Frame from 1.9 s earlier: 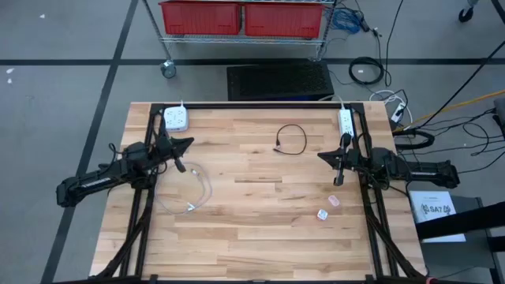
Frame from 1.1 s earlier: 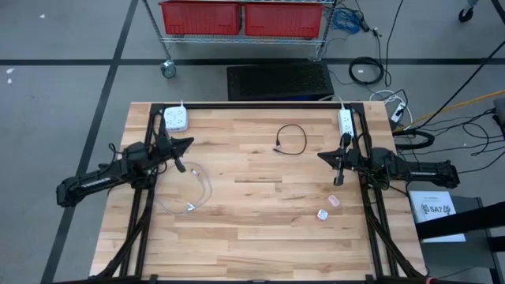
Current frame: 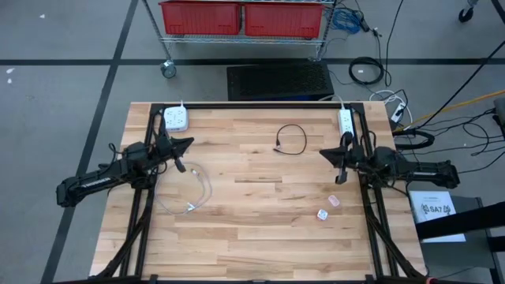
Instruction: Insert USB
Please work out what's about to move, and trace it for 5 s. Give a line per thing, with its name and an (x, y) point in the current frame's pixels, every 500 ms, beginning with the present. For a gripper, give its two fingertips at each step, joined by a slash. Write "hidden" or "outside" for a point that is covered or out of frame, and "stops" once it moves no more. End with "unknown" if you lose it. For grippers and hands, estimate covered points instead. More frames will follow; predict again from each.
white rectangular power strip: (346, 124) (346, 124) (346, 124) (346, 124) (346, 124) (343, 125) (328, 129) (314, 137) (305, 148) (299, 152) (298, 147)
black USB cable: (290, 140) (290, 140) (290, 140) (290, 140) (290, 140) (290, 140) (290, 140) (290, 140) (286, 142) (279, 146) (278, 146)
robot's right gripper: (320, 151)/(320, 151) (321, 138)/(321, 138) (332, 123)/(332, 123) (335, 129)/(341, 128) (339, 126)/(351, 126) (336, 130)/(347, 130) (323, 135)/(332, 135) (309, 142)/(318, 142) (297, 159)/(306, 159) (306, 153)/(316, 152) (303, 146)/(313, 144)

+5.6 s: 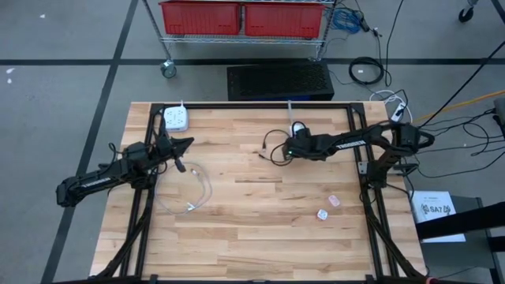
white rectangular power strip: (297, 141) (280, 143) (283, 143) (286, 143) stops
black USB cable: (275, 146) (261, 151) stops
red and white USB charger: (322, 215) (322, 215) (322, 215) (322, 215) (322, 215) (322, 215) (322, 215) (322, 215) (310, 205) (297, 196) (285, 187)
robot's right gripper: (294, 150)/(303, 148) (280, 153)/(288, 151) (278, 161)/(289, 157) (281, 153)/(293, 149) (285, 145)/(297, 140) (291, 178)/(298, 171) (320, 212)/(320, 212) (333, 226)/(334, 225) (316, 220)/(322, 216) (290, 195)/(295, 190) (285, 193)/(292, 185)

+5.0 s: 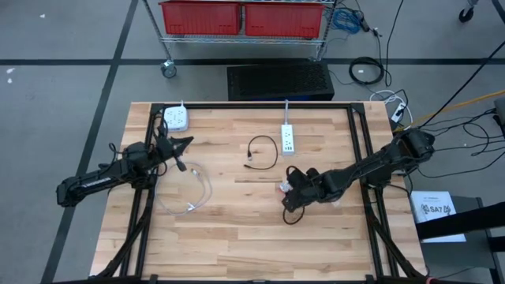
red and white USB charger: (285, 187) (282, 186) (281, 182) (279, 181) (270, 182) (253, 183) (253, 183) (253, 183) (253, 183) (252, 183) (246, 183)
robot's right gripper: (285, 193)/(292, 185) (282, 190)/(290, 183) (287, 183)/(287, 183) (280, 186)/(288, 178) (274, 184)/(284, 178) (263, 185)/(272, 178) (262, 176)/(263, 174) (257, 176)/(257, 175) (254, 179)/(257, 174) (254, 182)/(255, 178) (258, 185)/(259, 183)

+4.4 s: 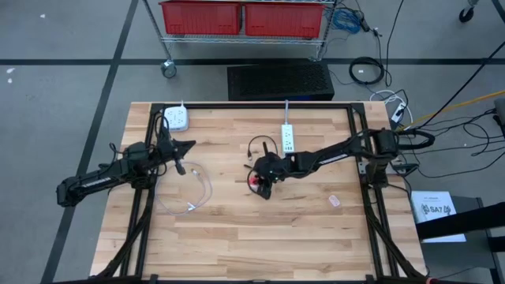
red and white USB charger: (253, 182) (248, 184) (237, 181) (234, 183) (232, 183) stops
robot's right gripper: (254, 182)/(255, 177) (257, 184)/(258, 182) (250, 184)/(251, 181) (237, 184)/(241, 174) (233, 188)/(238, 178) (234, 194)/(236, 183) (232, 188)/(236, 176) (229, 190)/(232, 177) (229, 190)/(232, 178) (229, 189)/(231, 181) (231, 184)/(233, 179)

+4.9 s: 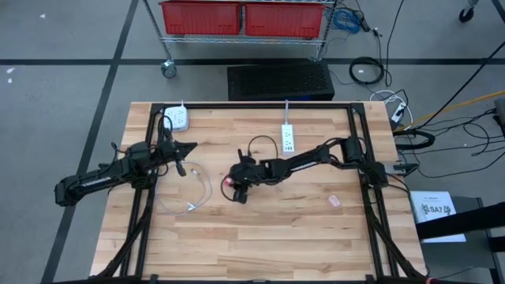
robot's right gripper: (230, 185)/(231, 180) (248, 169)/(249, 163) (277, 138)/(277, 132) (290, 139)/(290, 134) (299, 143)/(299, 138) stops

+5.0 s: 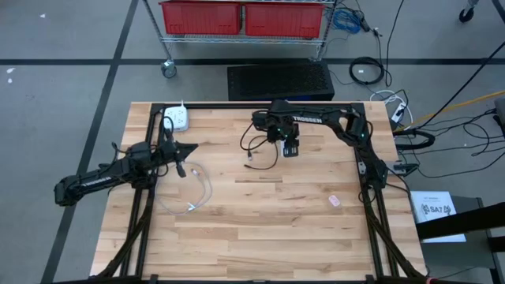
red and white USB charger: hidden (213, 151) hidden hidden hidden hidden hidden hidden hidden (201, 131) (204, 129)
robot's left gripper: (198, 146)/(198, 146) (199, 147)/(199, 148) (200, 148)/(200, 149) (202, 150)/(202, 150) (195, 155)/(195, 155) (167, 150)/(167, 150) (170, 148)/(170, 148) (186, 154)/(186, 154) (170, 137)/(170, 137) (182, 141)/(182, 141) (198, 126)/(198, 126)
robot's right gripper: (297, 145)/(297, 139) (290, 142)/(290, 141) (255, 158)/(255, 154) (255, 174)/(255, 174) stops

